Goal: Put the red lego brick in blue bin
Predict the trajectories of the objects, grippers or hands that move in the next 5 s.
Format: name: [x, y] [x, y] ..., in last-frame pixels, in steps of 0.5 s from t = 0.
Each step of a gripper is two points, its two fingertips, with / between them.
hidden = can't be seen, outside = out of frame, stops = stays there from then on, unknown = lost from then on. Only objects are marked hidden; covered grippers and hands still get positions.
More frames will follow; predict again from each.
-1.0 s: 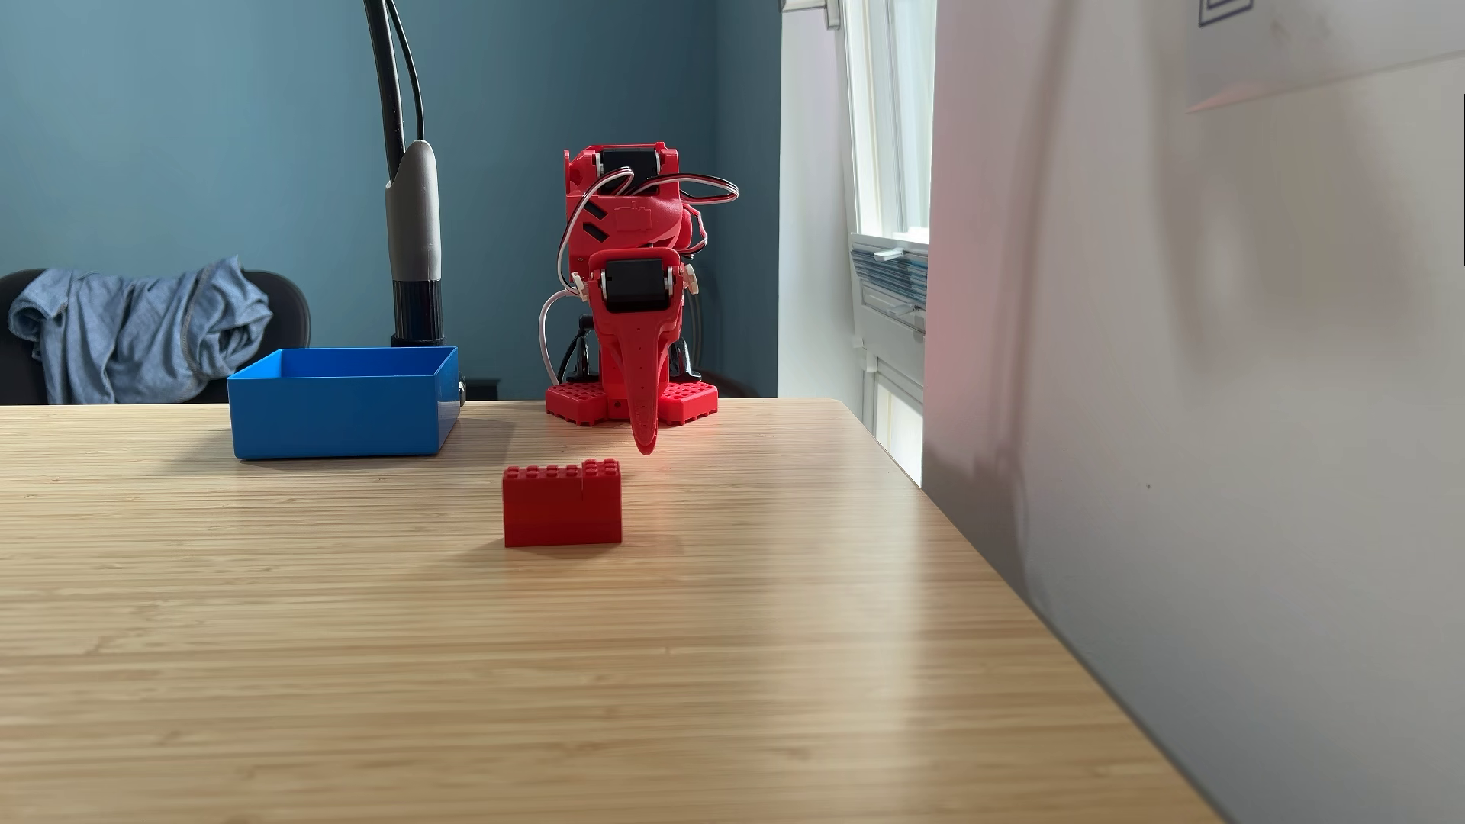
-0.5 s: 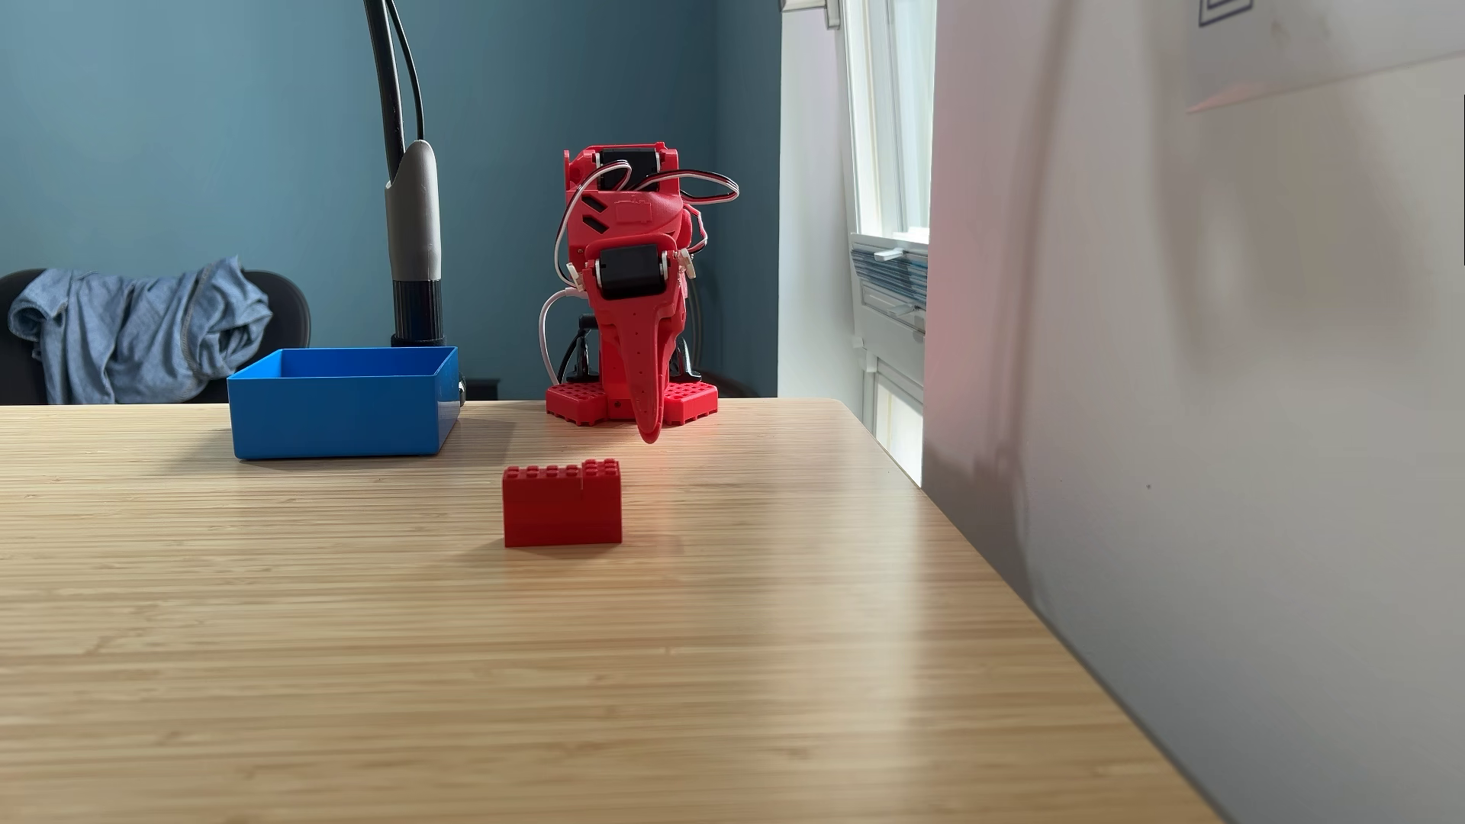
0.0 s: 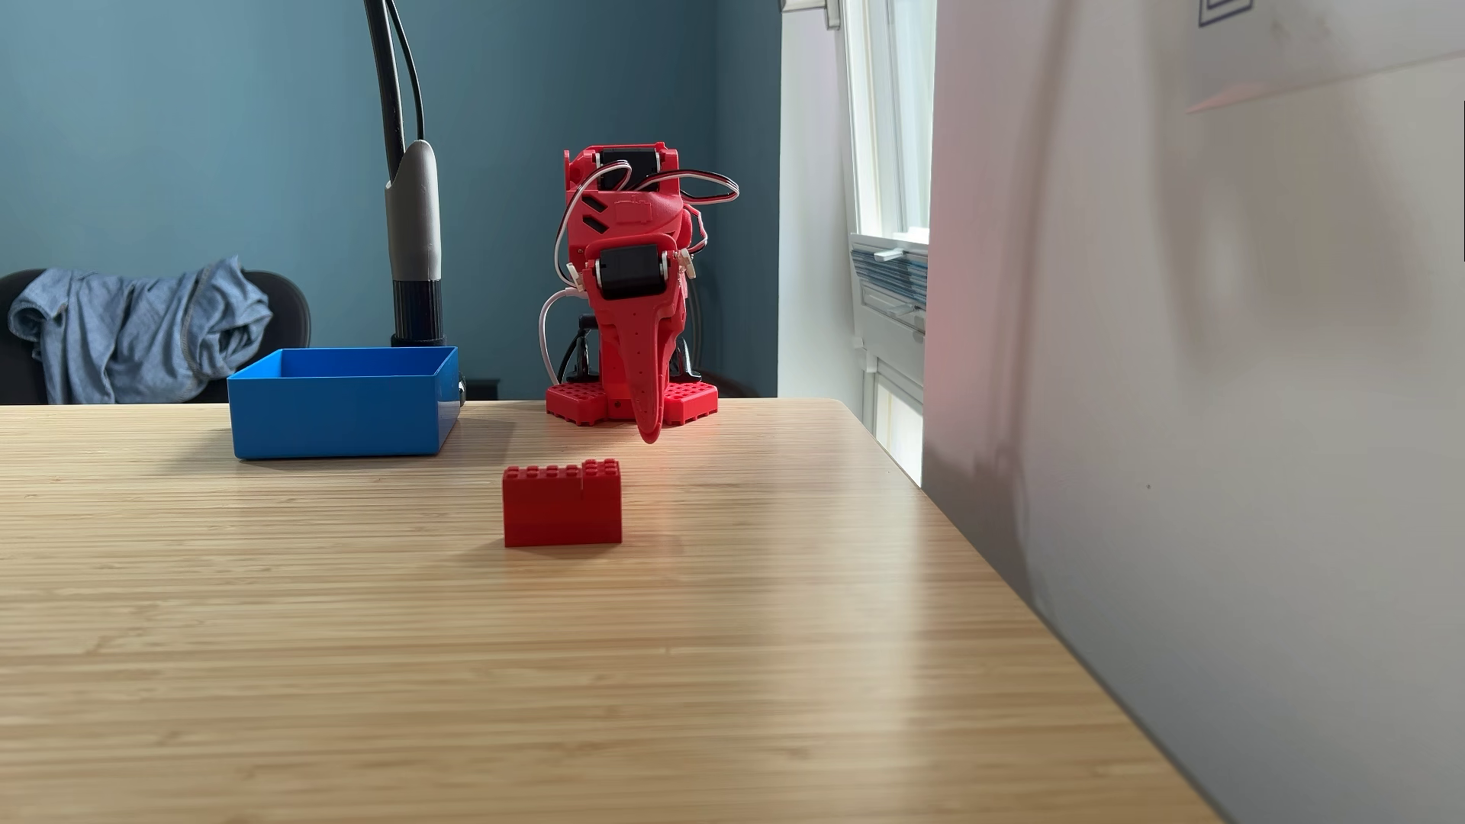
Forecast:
red lego brick: [563, 504] [563, 504] [563, 504] [563, 504] [563, 504] [565, 502] [568, 501] [570, 499] [535, 449] [423, 363] [357, 304]
gripper: [651, 472]/[651, 472] [658, 445]/[658, 445] [670, 333]/[666, 324] [622, 375]/[611, 365] [594, 399]/[577, 391] [587, 474]/[571, 479] [587, 531]/[573, 545] [587, 535]/[579, 541] [558, 486]/[547, 493] [437, 385]/[420, 389] [363, 325]/[345, 327]

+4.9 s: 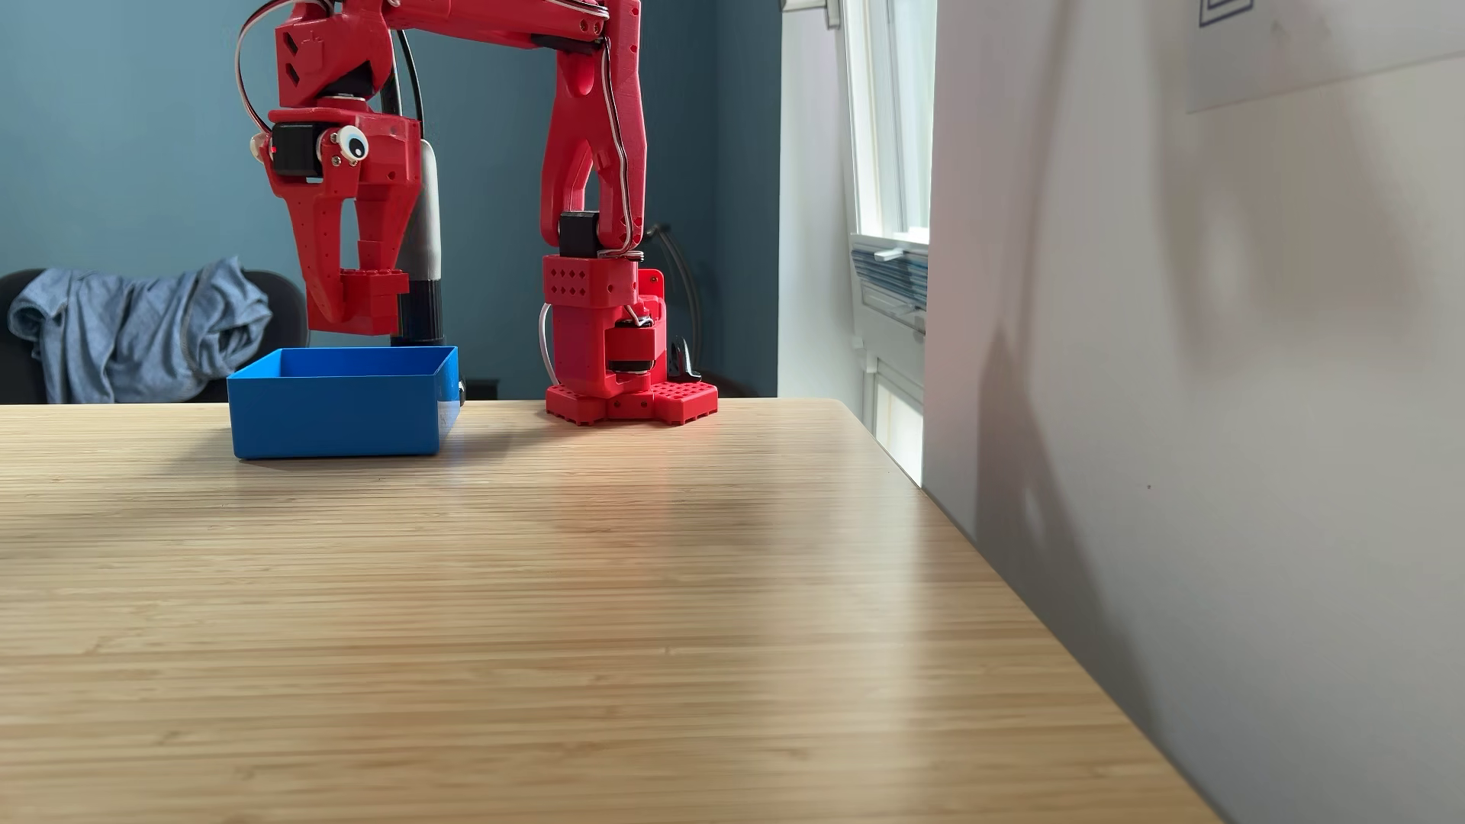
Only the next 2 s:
red lego brick: [359, 302] [348, 311] [364, 353] hidden hidden
gripper: [374, 332]/[356, 334] [362, 337]/[345, 340] [382, 375]/[366, 379] [384, 422]/[369, 426] [387, 430]/[366, 436]

